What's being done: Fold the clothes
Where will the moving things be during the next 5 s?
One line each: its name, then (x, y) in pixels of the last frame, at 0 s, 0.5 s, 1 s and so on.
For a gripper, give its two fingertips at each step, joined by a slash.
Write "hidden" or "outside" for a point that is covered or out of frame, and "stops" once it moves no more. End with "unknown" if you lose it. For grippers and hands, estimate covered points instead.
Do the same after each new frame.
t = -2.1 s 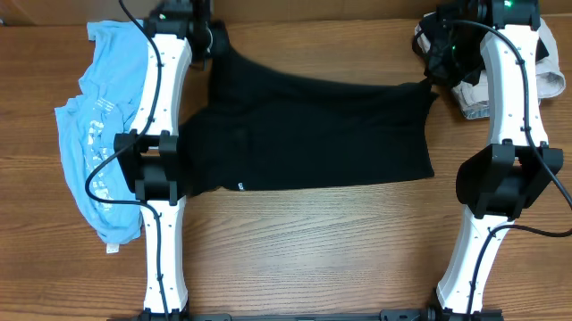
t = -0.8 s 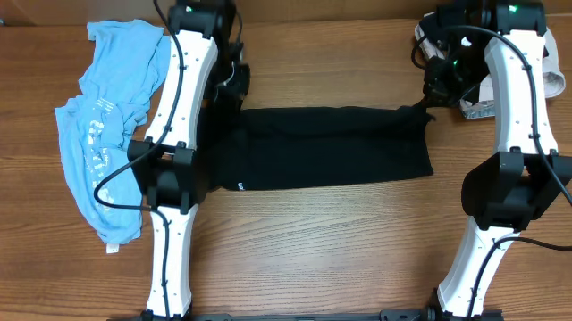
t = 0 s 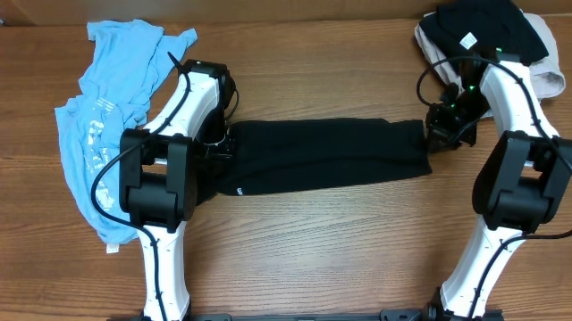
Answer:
black shirt: (298, 155) (294, 154) (290, 153) (315, 154) (317, 152) (304, 153) (299, 153) (299, 153) (299, 153) (297, 152) (294, 151)
robot's left gripper: (208, 177)/(216, 178) (185, 153)/(228, 152) (166, 55)/(217, 48) (162, 44)/(214, 37) (140, 40)/(193, 31) (139, 42)/(191, 32) (141, 46)/(192, 37) (171, 86)/(217, 83) (197, 130)/(234, 135) (216, 143)/(231, 146) (223, 145)/(223, 145)
robot's right gripper: (424, 149)/(430, 152) (405, 143)/(435, 155) (402, 154)/(412, 159) (439, 157)/(439, 158) (430, 133)/(431, 133) (356, 139)/(357, 139) (309, 151)/(334, 150) (328, 136)/(367, 142) (344, 135)/(382, 141) (344, 135)/(383, 141) (360, 125)/(361, 125)

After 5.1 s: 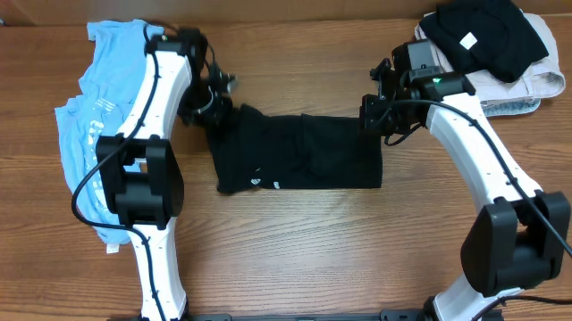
black shirt: (293, 151) (269, 133) (288, 135) (307, 137) (308, 138) (309, 139) (310, 140) stops
robot's left gripper: (222, 133)/(222, 133) (223, 102)/(223, 102) (276, 97)/(276, 97) (326, 108)/(326, 108) (328, 120)/(329, 120) (336, 133)/(375, 138) (324, 51)/(364, 57) (235, 43)/(282, 44) (232, 59)/(278, 60) stops
robot's right gripper: (359, 126)/(359, 126) (346, 146)/(347, 146) (341, 150)/(341, 150) (340, 150)/(340, 150) (378, 110)/(378, 110) (434, 88)/(438, 92) (406, 94)/(427, 109) (335, 131)/(356, 138) (366, 163)/(366, 163) (365, 184)/(367, 184) (334, 153)/(368, 162)

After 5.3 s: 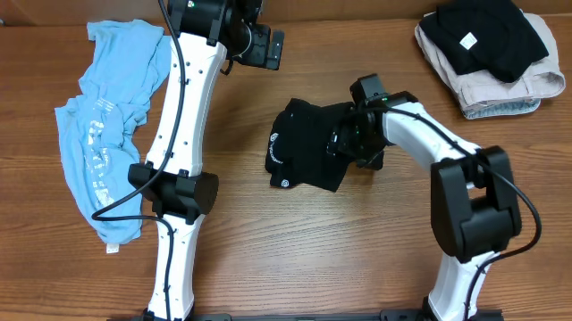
black shirt: (312, 144) (299, 138) (305, 121) (371, 45) hidden (492, 22) (502, 34) (503, 39) (501, 40) (498, 45) (496, 51)
robot's left gripper: (230, 55)/(276, 57) (230, 55)/(276, 58) (224, 54)/(270, 57) (222, 51)/(268, 54) (223, 49)/(269, 51) (223, 44)/(270, 47) (224, 40)/(270, 43) (224, 40)/(270, 43) (224, 40)/(270, 43) (226, 60)/(270, 63) (228, 59)/(272, 62)
robot's right gripper: (329, 154)/(359, 165) (325, 154)/(327, 155) (326, 128)/(327, 129) (399, 31)/(400, 32) outside outside (515, 62)/(521, 80) (540, 65)/(556, 85) outside (488, 13)/(525, 30) (469, 48)/(505, 65)

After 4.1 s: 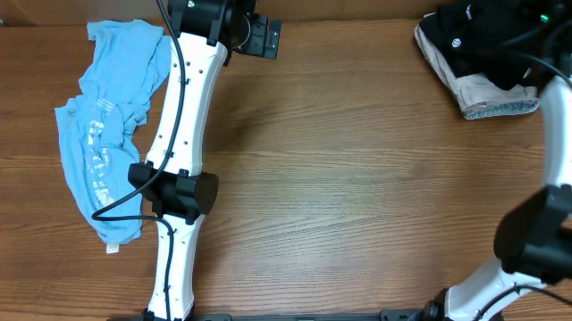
black shirt: (500, 40) (498, 46) (495, 52) stops
robot's left gripper: (224, 41)/(270, 44) (226, 63)/(270, 66) (228, 58)/(272, 61) stops
robot's right gripper: outside (483, 25)/(517, 41) (468, 48)/(505, 65) (491, 17)/(531, 38) outside (557, 24)/outside (535, 111)/outside outside (483, 103)/(548, 107) (417, 165)/(466, 160) (412, 180)/(459, 176)

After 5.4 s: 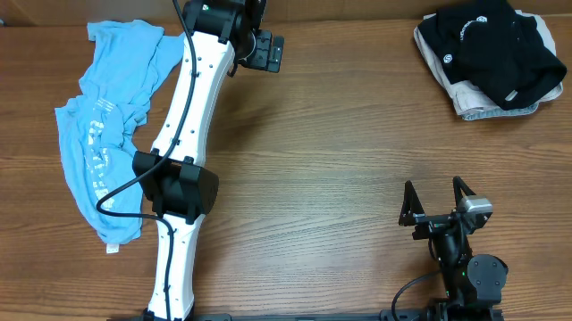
robot's left gripper: (230, 58)/(274, 61) (230, 58)/(274, 61) (217, 67)/(264, 70) (166, 63)/(230, 68) (181, 26)/(243, 28) (243, 76)/(286, 82) (202, 143)/(243, 147) (173, 177)/(216, 180) (170, 182)/(214, 187) (169, 188)/(215, 194) (168, 187)/(214, 193)

